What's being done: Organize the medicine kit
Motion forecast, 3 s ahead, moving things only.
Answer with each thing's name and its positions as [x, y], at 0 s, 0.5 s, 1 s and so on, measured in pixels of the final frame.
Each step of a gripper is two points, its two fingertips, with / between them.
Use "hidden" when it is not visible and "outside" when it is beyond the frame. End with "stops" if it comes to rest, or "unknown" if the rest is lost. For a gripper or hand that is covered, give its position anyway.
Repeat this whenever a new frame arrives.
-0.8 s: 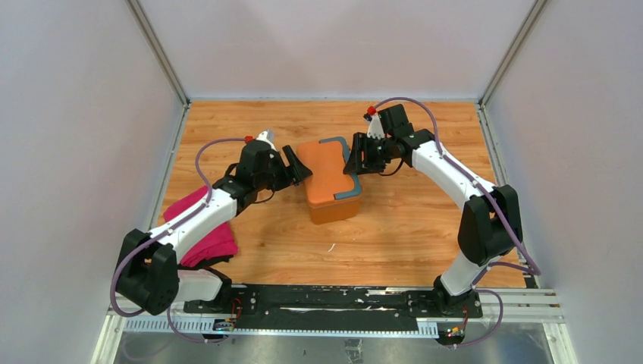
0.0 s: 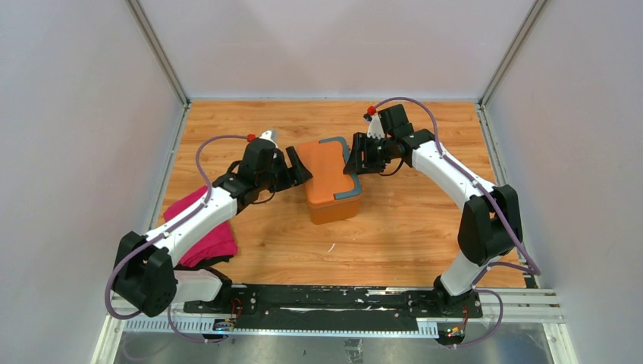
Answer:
robot's left gripper: [292, 182]/[311, 175] [295, 179]/[310, 174] [296, 179]/[312, 174] [297, 180]/[314, 175] [299, 181]/[319, 175] [281, 175]/[307, 168] [225, 166]/[258, 162]
robot's right gripper: [344, 172]/[355, 173] [344, 172]/[355, 173] [344, 172]/[355, 173] [344, 172]/[355, 173] [344, 172]/[355, 173] [349, 168]/[361, 168] [402, 156]/[426, 156]

